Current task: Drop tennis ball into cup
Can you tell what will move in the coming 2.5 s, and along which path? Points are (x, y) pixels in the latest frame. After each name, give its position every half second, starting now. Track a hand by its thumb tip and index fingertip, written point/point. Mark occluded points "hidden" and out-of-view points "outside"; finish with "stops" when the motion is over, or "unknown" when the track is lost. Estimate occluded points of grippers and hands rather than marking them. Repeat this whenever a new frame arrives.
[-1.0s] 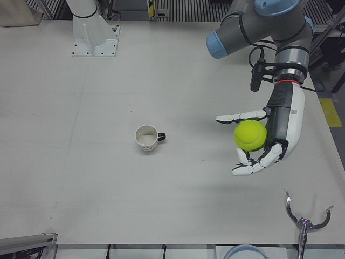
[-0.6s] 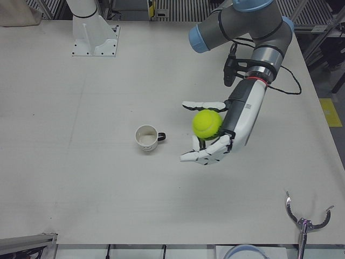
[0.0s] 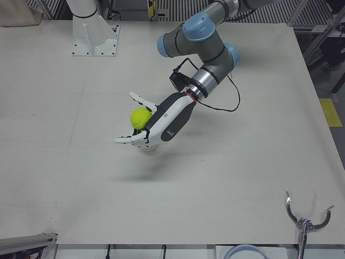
yellow tennis ball: (142, 119) (144, 128) (146, 137) (147, 140) stops
five-fingered robot hand: (130, 94)/(115, 141) (126, 96)/(115, 144) (123, 97)/(114, 147) (142, 110)/(147, 172) (171, 128)/(196, 207) (196, 144)/(237, 236)

